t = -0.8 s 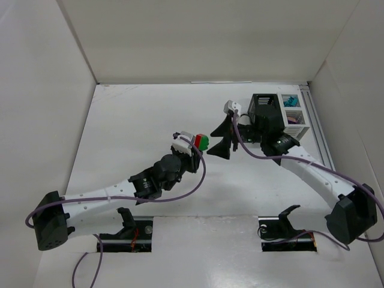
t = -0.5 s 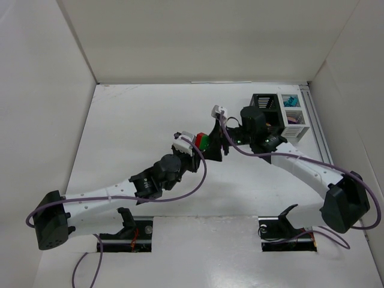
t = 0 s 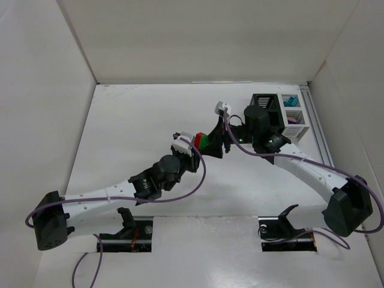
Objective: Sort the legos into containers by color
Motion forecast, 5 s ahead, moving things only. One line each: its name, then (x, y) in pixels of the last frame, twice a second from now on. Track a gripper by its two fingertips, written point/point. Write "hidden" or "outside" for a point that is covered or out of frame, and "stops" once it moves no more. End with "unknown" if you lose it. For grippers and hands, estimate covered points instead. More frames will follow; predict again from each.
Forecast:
red lego brick: (199, 140) (191, 139) (194, 136) (203, 134) (204, 137) (225, 123) (247, 112) (271, 105) hidden (268, 125) (268, 125)
green lego brick: (205, 142) (220, 132) (243, 111) (267, 88) hidden hidden hidden hidden hidden hidden hidden
robot's left gripper: (197, 148)/(201, 150) (194, 147)/(199, 149) (185, 147)/(190, 147) (202, 144)/(206, 145) (202, 146)/(207, 147) (214, 138)/(219, 139) (255, 108)/(260, 110) (270, 110)/(273, 112) (266, 113)/(276, 118) (247, 106)/(267, 116) (159, 150)/(181, 144)
robot's right gripper: (200, 152)/(202, 141) (205, 144)/(207, 139) (243, 119)/(247, 115) (266, 92)/(272, 89) (266, 101)/(273, 98) (268, 95)/(281, 89) (313, 106)/(345, 107) (316, 112)/(347, 115) (313, 112)/(343, 114) (310, 112)/(340, 113) (295, 126)/(321, 124)

